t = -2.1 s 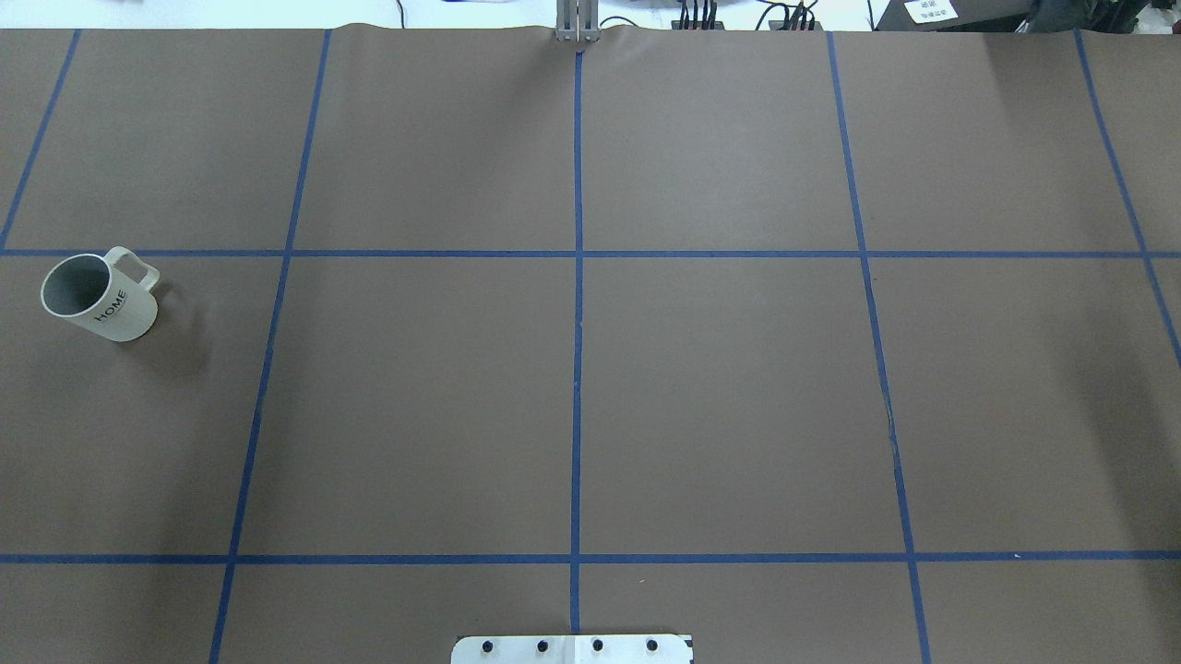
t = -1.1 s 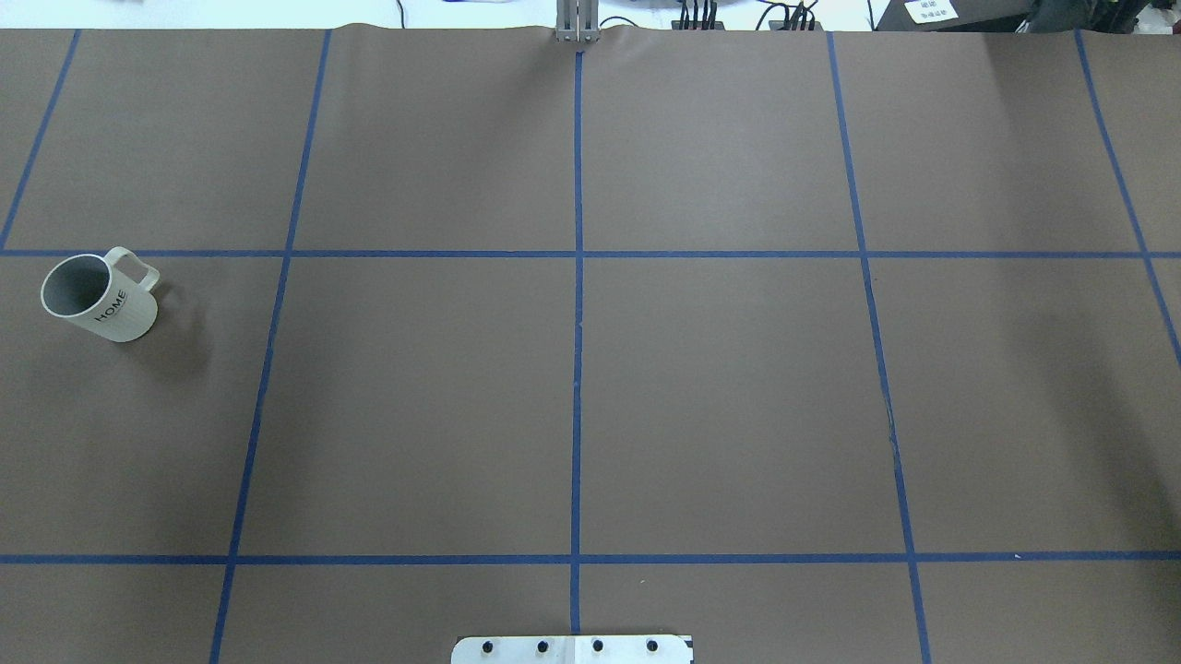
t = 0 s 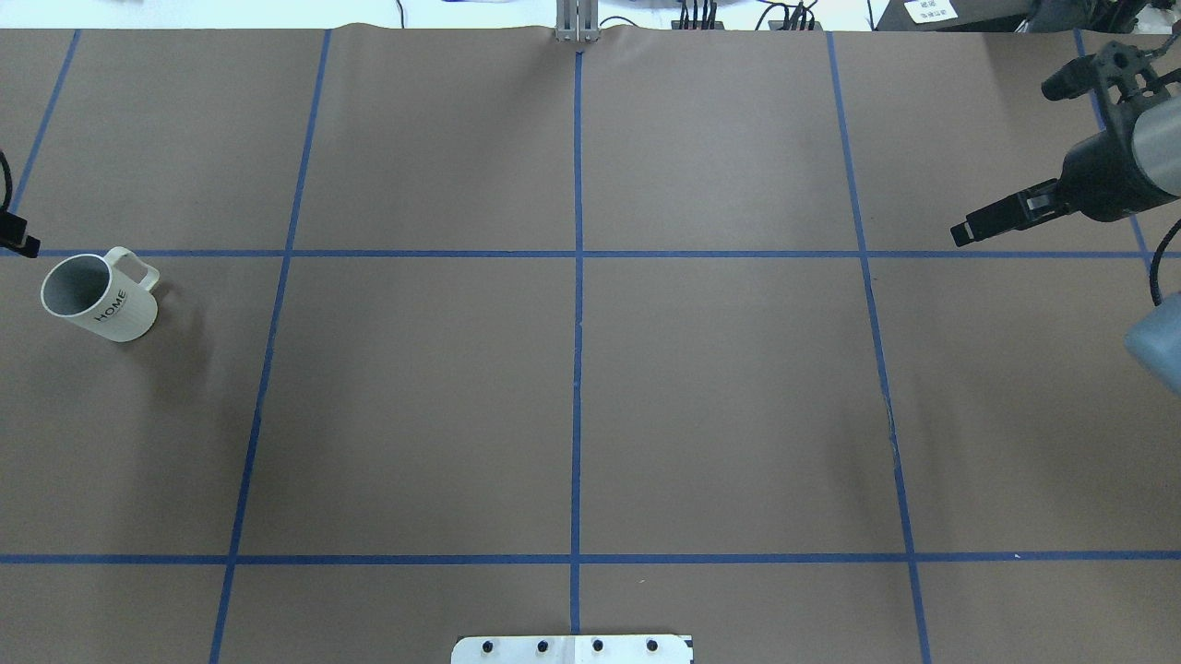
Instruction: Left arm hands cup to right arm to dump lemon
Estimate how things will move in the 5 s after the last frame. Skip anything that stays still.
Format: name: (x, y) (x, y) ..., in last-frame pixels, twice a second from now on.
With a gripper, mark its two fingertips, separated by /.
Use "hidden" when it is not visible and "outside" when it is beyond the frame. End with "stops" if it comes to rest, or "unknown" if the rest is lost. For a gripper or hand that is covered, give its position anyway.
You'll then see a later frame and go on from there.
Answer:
white mug: (101, 297) (101, 297) (101, 297) (101, 297) (111, 291) (121, 283) (156, 232) (251, 148) (346, 91) (418, 107) (489, 122)
robot's left gripper: outside/(37, 251) (22, 249)/(92, 255) (25, 272)/(92, 277) (19, 292)/(76, 296) (53, 292)/(65, 293) (68, 284)/(71, 284) (104, 234)/(106, 233) (200, 160)/(202, 159) (307, 110)/(308, 108) (395, 134)/(396, 131) (449, 140)/(451, 137)
robot's right gripper: (953, 240)/(1012, 221) (942, 245)/(1001, 224) (940, 244)/(999, 224) (937, 244)/(997, 225) (937, 245)/(996, 225) (924, 240)/(978, 216) (866, 195)/(916, 165) (754, 121)/(816, 82) (629, 150)/(698, 103) (538, 195)/(604, 132) (520, 209)/(588, 148)

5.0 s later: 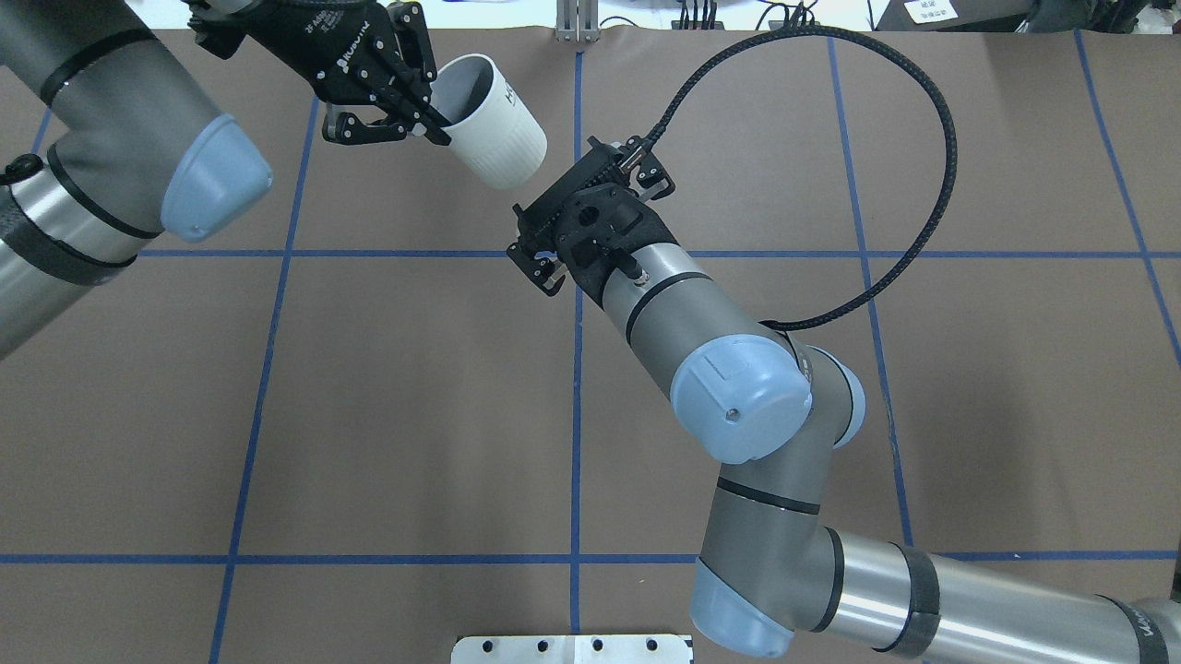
white mug: (487, 122) (531, 140) (548, 151) (552, 153) (551, 155) (550, 159) (598, 148) (645, 138) (696, 125) (778, 118) (895, 137)
robot's left gripper: (447, 139)/(448, 136) (489, 163)/(491, 160) (507, 177)/(508, 174) (510, 180)/(511, 177) (514, 182)/(515, 179) (506, 203)/(529, 166) (378, 168)/(437, 82) (235, 163)/(294, 91) (149, 185)/(208, 147) (60, 201)/(123, 201) (10, 193)/(74, 203)
robot's right gripper: (520, 209)/(588, 148) (518, 209)/(587, 148) (517, 207)/(586, 146) (521, 205)/(590, 145) (522, 206)/(585, 148) (526, 209)/(583, 151) (547, 211)/(604, 155) (608, 194)/(674, 147) (653, 167)/(723, 129) (732, 153)/(806, 126) (835, 169)/(907, 151)

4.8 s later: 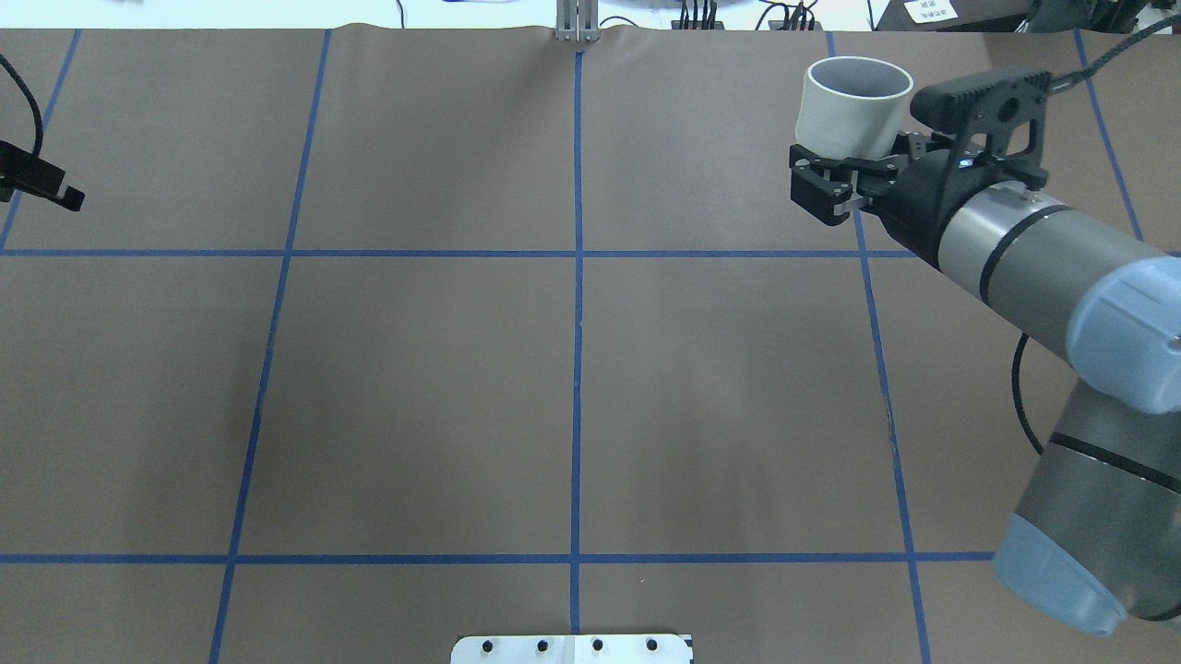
white mug: (851, 122) (992, 166) (1096, 195) hidden hidden hidden hidden hidden hidden hidden hidden
robot's right gripper: (796, 157)/(871, 137) (931, 196)/(998, 182) (1073, 224)/(1117, 224) outside outside outside outside outside outside outside outside

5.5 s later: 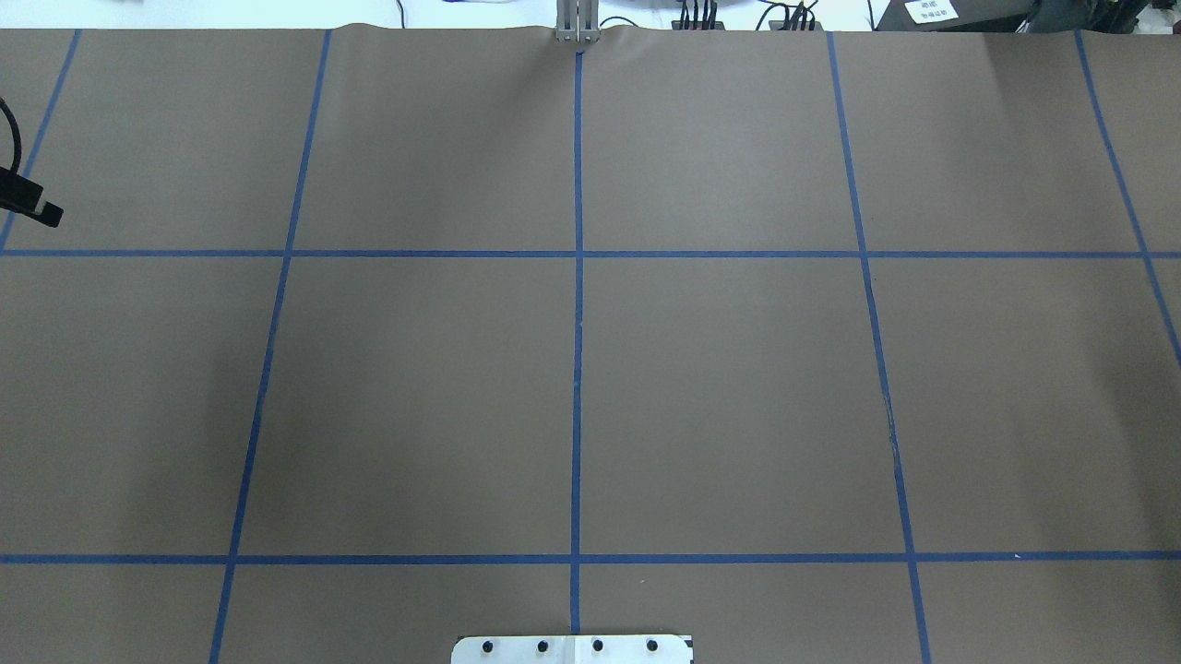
white mug: hidden (1120, 111) (960, 125) (808, 122) (698, 130) (614, 139) (589, 150) (573, 157) stops
robot's left gripper: outside/(60, 219) (13, 200)/(79, 202) (147, 210)/(210, 207) (257, 198)/(325, 172) (341, 187)/(409, 142) (423, 171)/(488, 115) (461, 177)/(527, 120) (492, 179)/(538, 140) (507, 186)/(542, 158) (521, 186)/(539, 172) (528, 182)/(534, 177)
robot's right gripper: outside (1110, 119)/(1130, 130) (921, 154)/(959, 135) (768, 162)/(814, 130) (669, 172)/(723, 132) (594, 183)/(651, 141) (572, 199)/(625, 154) (556, 202)/(611, 157) stops

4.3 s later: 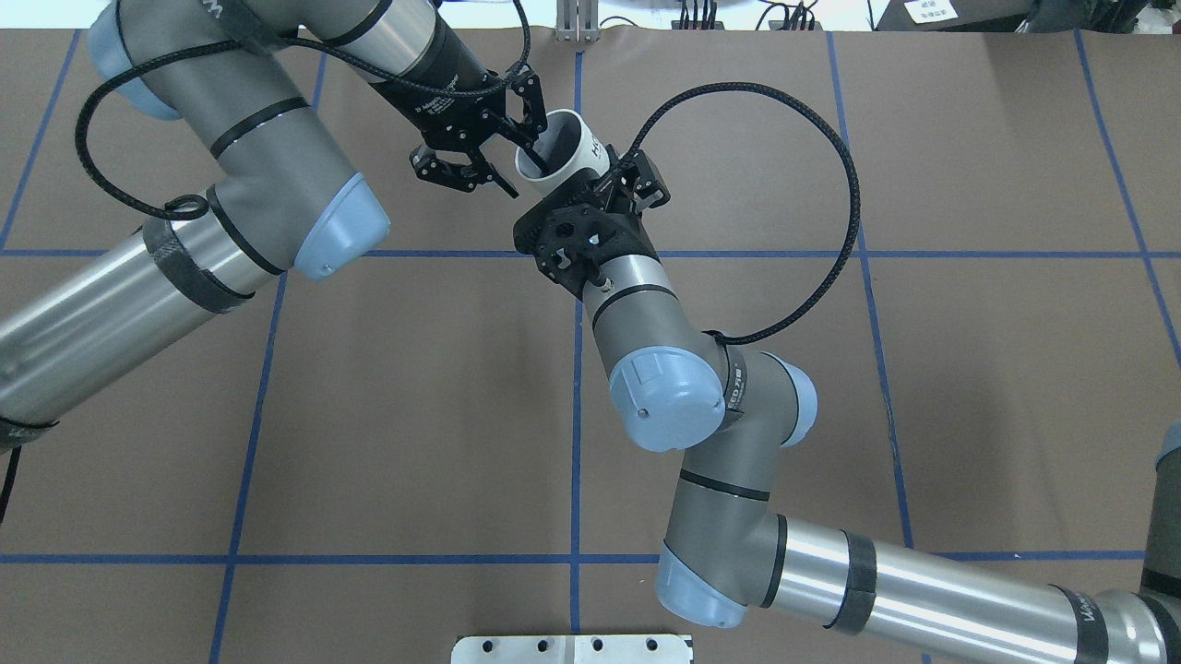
white mug: (567, 155) (567, 155) (567, 158) (569, 162) (568, 168) (559, 169) (518, 169) (410, 188) (281, 220) (202, 251) (122, 282)
robot's left gripper: (514, 189)/(543, 166) (525, 184)/(537, 175) (529, 180)/(532, 178) (528, 182)/(531, 180) (525, 184)/(527, 182) (515, 180)/(517, 178) (482, 174)/(485, 172) (371, 200)/(373, 199) (212, 224)/(214, 223) (97, 263)/(100, 262) (65, 279)/(68, 280)
robot's right gripper: (551, 200)/(606, 155) (549, 199)/(605, 154) (546, 204)/(609, 153) (539, 215)/(603, 163) (534, 252)/(607, 196) (544, 227)/(626, 173) (617, 168)/(695, 126) (742, 173)/(814, 140) (885, 165)/(956, 133) (1024, 150)/(1097, 117) (1156, 124)/outside

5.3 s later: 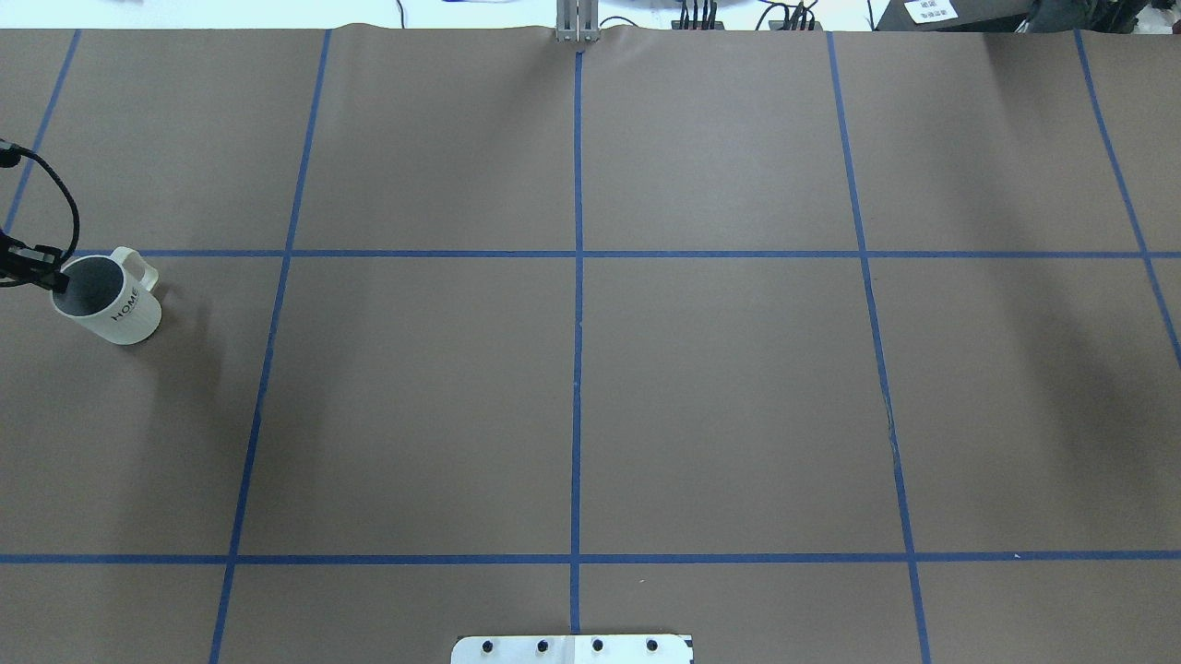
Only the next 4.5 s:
robot's left gripper: (62, 284)/(67, 285) (34, 273)/(76, 278) outside outside outside outside outside outside stops

